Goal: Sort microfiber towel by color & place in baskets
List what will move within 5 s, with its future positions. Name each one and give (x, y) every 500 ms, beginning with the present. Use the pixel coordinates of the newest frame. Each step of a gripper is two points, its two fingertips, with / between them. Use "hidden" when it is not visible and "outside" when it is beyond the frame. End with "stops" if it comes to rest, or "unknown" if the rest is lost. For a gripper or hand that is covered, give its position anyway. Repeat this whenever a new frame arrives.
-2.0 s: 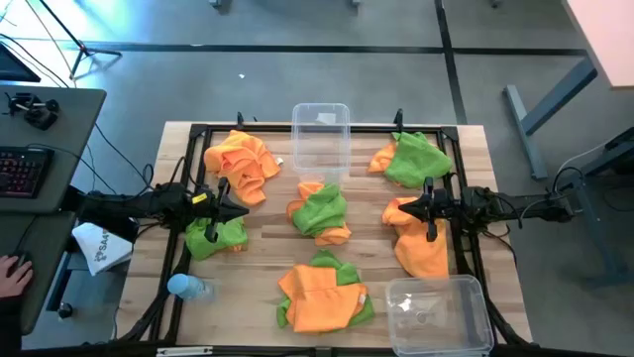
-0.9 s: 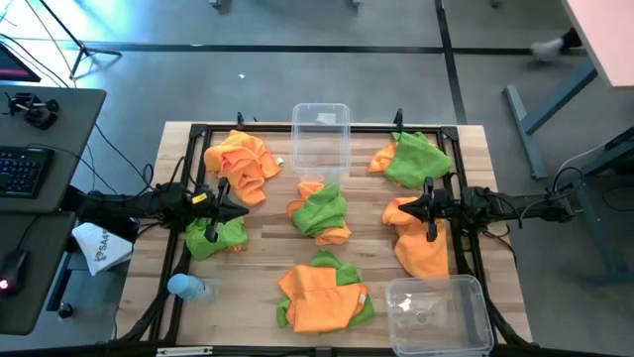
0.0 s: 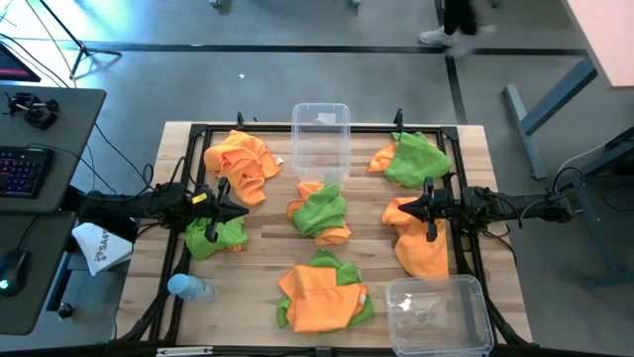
robot's right gripper: (398, 208)/(398, 208) (398, 208)/(398, 208) (398, 208)/(398, 208) (398, 208)/(398, 208) (398, 207)/(398, 207) (398, 197)/(398, 197) (371, 195)/(371, 195) (334, 210)/(334, 206) (328, 218)/(328, 209) (328, 214)/(328, 213) (318, 199)/(318, 199)

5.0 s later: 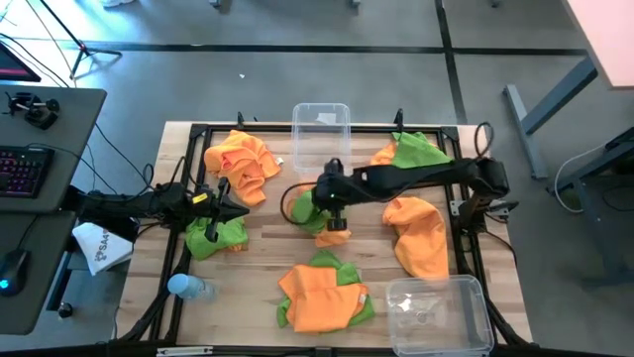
green microfiber towel: (315, 209) (307, 184) (317, 133) (320, 122) (321, 140) (321, 150) stops
robot's right gripper: (318, 199)/(318, 199) (315, 156)/(315, 156) (325, 98)/(325, 98) (325, 96)/(325, 96) (322, 123)/(322, 122) (325, 134)/(325, 132) (329, 137)/(332, 126) (349, 145)/(349, 144) (395, 169)/(395, 169) (397, 189)/(397, 189) (396, 193)/(396, 193)

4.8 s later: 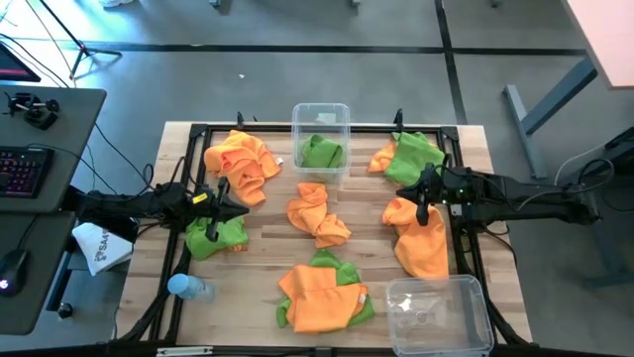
orange microfiber towel: (239, 162) (239, 162) (239, 162) (239, 162) (239, 162) (239, 162) (239, 163) (245, 170) (253, 176) (272, 177) (290, 179)
robot's left gripper: (249, 211)/(249, 211) (254, 192)/(254, 192) (258, 166)/(258, 166) (252, 156)/(253, 156) (235, 149)/(240, 155) (228, 158)/(233, 164) (232, 166)/(233, 168) (234, 154)/(234, 154) (237, 130)/(237, 130) (240, 116)/(240, 116) (274, 131)/(274, 131)
robot's right gripper: (396, 193)/(396, 193) (396, 193)/(396, 193) (396, 193)/(396, 193) (396, 193)/(396, 193) (396, 193)/(396, 193) (396, 193)/(396, 193) (396, 193)/(396, 193) (396, 193)/(396, 193) (396, 193)/(396, 193) (395, 192)/(395, 192) (376, 182)/(376, 182)

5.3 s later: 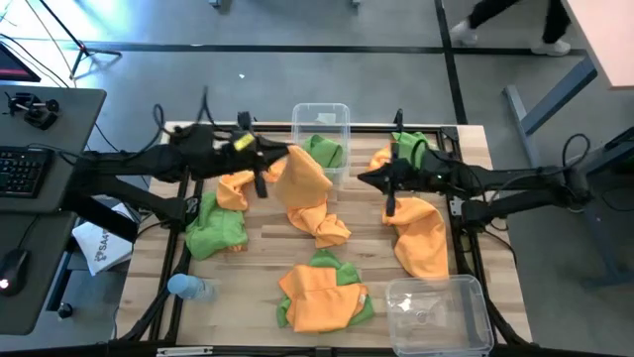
orange microfiber towel: (301, 179) (320, 199) (321, 205) (324, 205) (341, 198) (393, 192) (417, 206) (429, 250) (440, 294) (431, 315) (426, 318)
robot's left gripper: (297, 147)/(297, 147) (323, 166)/(323, 166) (333, 170)/(333, 170) (334, 172)/(334, 172) (319, 157)/(322, 167) (292, 154)/(295, 163) (289, 155)/(292, 163) (286, 154)/(290, 162) (286, 154)/(290, 162) (288, 159)/(292, 166) (290, 164)/(293, 172)
robot's right gripper: (355, 178)/(356, 178) (331, 183)/(331, 170) (317, 196)/(315, 181) (317, 189)/(317, 187) (337, 178)/(337, 177) (391, 171)/(391, 171) (417, 189)/(417, 189) (430, 225)/(430, 225) (441, 281)/(441, 281) (429, 307)/(429, 306) (441, 304)/(441, 304)

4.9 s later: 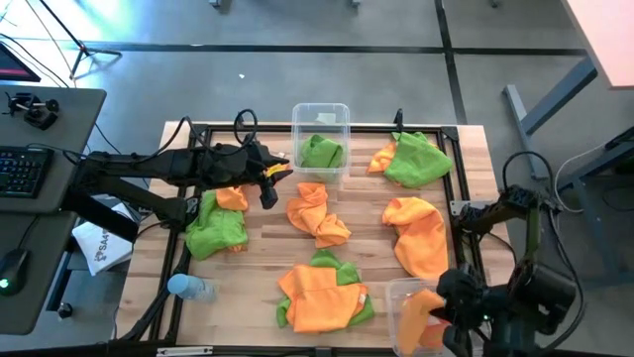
orange microfiber towel: (423, 319) (439, 311) (431, 315) (428, 316) stops
robot's left gripper: (289, 162)/(292, 170) (291, 168)/(294, 176) (291, 167)/(293, 175) (291, 167)/(293, 175) (291, 167)/(293, 175) (288, 171)/(290, 178) (285, 186)/(285, 186) (280, 199)/(280, 199) (267, 194)/(267, 194) stops
robot's right gripper: (434, 310)/(434, 310) (446, 301)/(446, 301) (439, 313)/(440, 312) (436, 320)/(447, 311) (442, 312)/(456, 301) (431, 290)/(436, 284) (402, 260)/(402, 260) (391, 248)/(391, 248) (361, 244)/(361, 244) (361, 229)/(361, 229) (363, 214)/(363, 214)

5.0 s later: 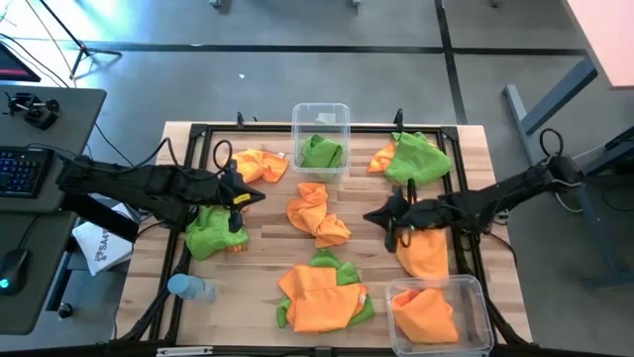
robot's right gripper: (363, 214)/(363, 214) (387, 170)/(387, 170) (404, 178)/(406, 176) (409, 180)/(418, 173) (411, 179)/(421, 173) (413, 183)/(423, 177) (415, 180)/(416, 179) (412, 172)/(412, 172) (405, 178)/(413, 173) (400, 181)/(409, 174) (405, 180)/(406, 179)

